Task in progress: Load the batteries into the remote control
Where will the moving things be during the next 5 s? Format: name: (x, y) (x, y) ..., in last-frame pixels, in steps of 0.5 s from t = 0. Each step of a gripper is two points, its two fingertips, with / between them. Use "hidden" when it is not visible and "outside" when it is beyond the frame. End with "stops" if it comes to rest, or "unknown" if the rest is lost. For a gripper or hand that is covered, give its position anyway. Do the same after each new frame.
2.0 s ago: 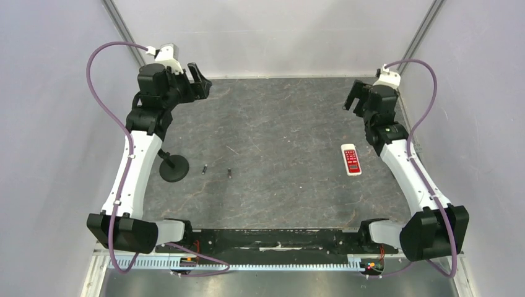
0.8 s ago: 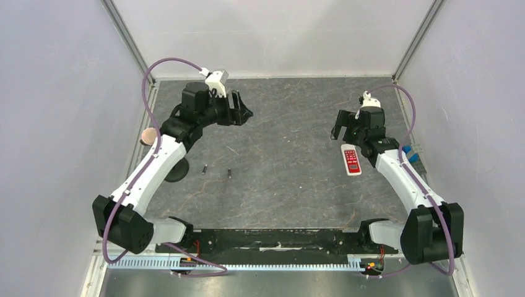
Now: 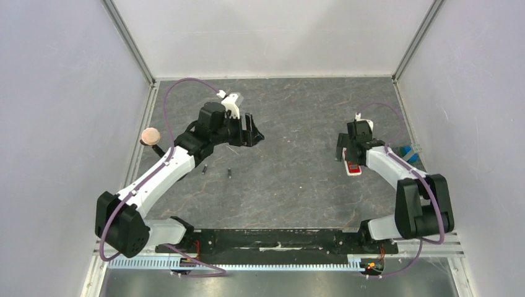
white and red remote control: (351, 160) (334, 163) (316, 167) (304, 170) (298, 173) (296, 173) (296, 169) (296, 166) (297, 165) (297, 162) (293, 121)
robot's left gripper: (247, 135)/(263, 137) (249, 135)/(264, 137) (247, 135)/(263, 136) (238, 138)/(254, 139) (249, 141)/(262, 149) (276, 146)/(284, 157) (285, 146)/(292, 158) (286, 156)/(297, 167) (290, 157)/(301, 169) (295, 159)/(301, 167) (291, 119)/(300, 119)
robot's right gripper: (342, 158)/(365, 162) (339, 161)/(361, 165) (328, 162)/(340, 163) (295, 179)/(305, 172) (296, 174)/(311, 164) (298, 194)/(301, 192) (306, 179)/(309, 178) (313, 168)/(321, 168) (319, 170)/(332, 172) (320, 172)/(334, 175) (303, 156)/(318, 156)

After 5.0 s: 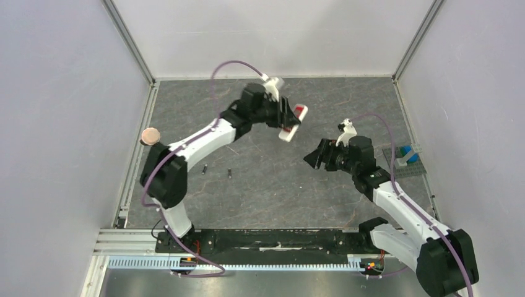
white and red remote control: (293, 122) (303, 97) (303, 98) (302, 100) (301, 103) (300, 111) (299, 123) (289, 124) (288, 122) (284, 114) (271, 93)
white battery cover: hidden hidden hidden hidden hidden hidden hidden hidden hidden (288, 126) (283, 104)
robot's left gripper: (291, 122)/(300, 123) (302, 97)/(306, 93) (302, 98)/(304, 93) (303, 101)/(305, 96) (301, 103)/(303, 98) (296, 109)/(301, 106) (294, 108)/(300, 107) (289, 111)/(298, 111) (289, 115)/(295, 115) (287, 113)/(289, 112) (264, 84)/(265, 83)
robot's right gripper: (304, 158)/(319, 158) (296, 130)/(303, 124) (298, 122)/(298, 118) (293, 113)/(295, 112) (288, 113)/(291, 113) (285, 122)/(291, 120) (289, 138)/(296, 133) (282, 141)/(291, 133) (282, 137)/(294, 129) (281, 136)/(299, 125) (288, 110)/(306, 109)

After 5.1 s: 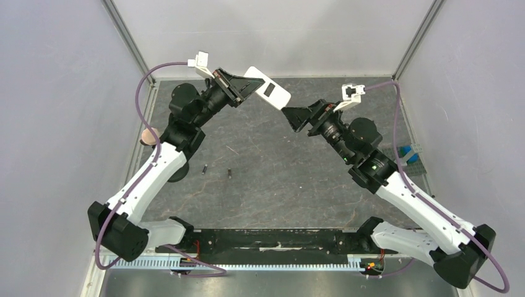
white and red remote control: (267, 88) (266, 89) (268, 92) (274, 98) (271, 98) (269, 104) (268, 106) (264, 109) (257, 114) stops
white battery cover: (281, 98) (281, 99) (283, 103) (288, 110) (285, 109) (282, 115) (279, 118) (281, 117) (288, 127) (304, 161) (307, 162)
robot's left gripper: (262, 81)/(263, 80) (260, 83)/(260, 81) (262, 85)/(262, 83) (267, 91)/(267, 89) (266, 91)/(266, 90) (265, 97)/(266, 96) (263, 99)/(265, 98) (263, 103)/(265, 103) (255, 112)/(257, 112) stops
robot's right gripper: (284, 107)/(300, 107) (283, 99)/(288, 103) (280, 99)/(283, 101) (287, 107)/(288, 108) (283, 107)/(284, 109) (280, 114)/(283, 117) (279, 117)/(281, 120) (277, 118)/(277, 118) (285, 123)/(285, 123) (303, 159)/(304, 159) (306, 159)/(310, 160)

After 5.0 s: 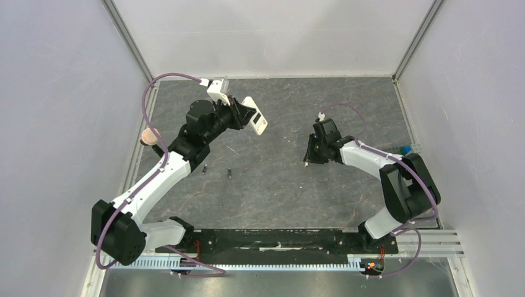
white and red remote control: (253, 116) (254, 116) (261, 106) (266, 99) (264, 102) (262, 108) (260, 114) (258, 112) (256, 112) (249, 112) (208, 118)
robot's left gripper: (252, 109)/(255, 110) (252, 109)/(255, 109) (255, 100)/(257, 99) (260, 93)/(260, 91) (259, 96)/(259, 94) (254, 104)/(257, 101) (262, 112)/(263, 110) (261, 113)/(262, 112) (264, 109)/(264, 108) (258, 110)/(259, 109) (201, 108)/(204, 107)
robot's right gripper: (305, 159)/(309, 160) (307, 154)/(319, 156) (286, 121)/(294, 120) (277, 111)/(276, 111) (272, 107)/(272, 107) (272, 113)/(271, 113) (269, 117)/(268, 117) (268, 115)/(268, 115) (264, 116)/(264, 116) (265, 117)/(263, 118) (248, 131)/(257, 131)

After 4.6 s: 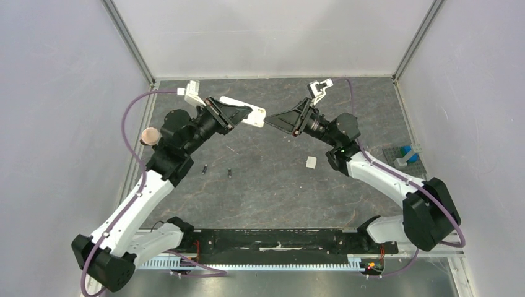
white and red remote control: (243, 112) (195, 121) (155, 129) (141, 138) (134, 148) (136, 148) (142, 148) (164, 146) (201, 147) (207, 143) (208, 143)
robot's left gripper: (249, 109)/(250, 108) (190, 113)/(193, 111) (162, 120)/(165, 119) (149, 130)/(152, 128) (142, 140)/(145, 139) (143, 141)/(146, 139) (150, 140)/(153, 139) (172, 137)/(175, 136) (211, 141)/(214, 141) (214, 137)/(217, 136) (216, 137)/(218, 137)
robot's right gripper: (265, 118)/(265, 118) (238, 142)/(248, 140) (209, 163)/(222, 158) (204, 172)/(217, 168) (201, 170)/(216, 165) (201, 168)/(209, 164) (215, 166)/(216, 166) (252, 160)/(253, 159) (285, 176)/(289, 175) (284, 174)/(291, 171) (283, 169)/(288, 167)

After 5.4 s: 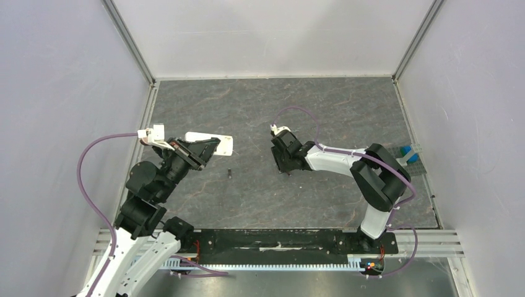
white and red remote control: (209, 144) (209, 144) (207, 146) (211, 141) (224, 126) (233, 122) stops
small dark battery: (288, 172) (288, 172) hidden hidden (269, 117) (251, 106) (244, 113) (246, 117) (246, 116) (247, 113) (249, 112)
robot's left gripper: (216, 138)/(219, 138) (216, 139)/(219, 139) (214, 140)/(217, 140) (219, 136)/(220, 135) (232, 119)/(232, 118) (240, 115)/(240, 114) stops
robot's right gripper: (280, 168)/(287, 166) (281, 169)/(288, 167) (285, 170)/(287, 170) (280, 153)/(282, 153) (271, 109)/(272, 109) (250, 102)/(252, 101) (244, 108)/(246, 107) (245, 111)/(248, 110) (245, 111)/(248, 110) (246, 113)/(249, 112) (248, 110)/(255, 109)

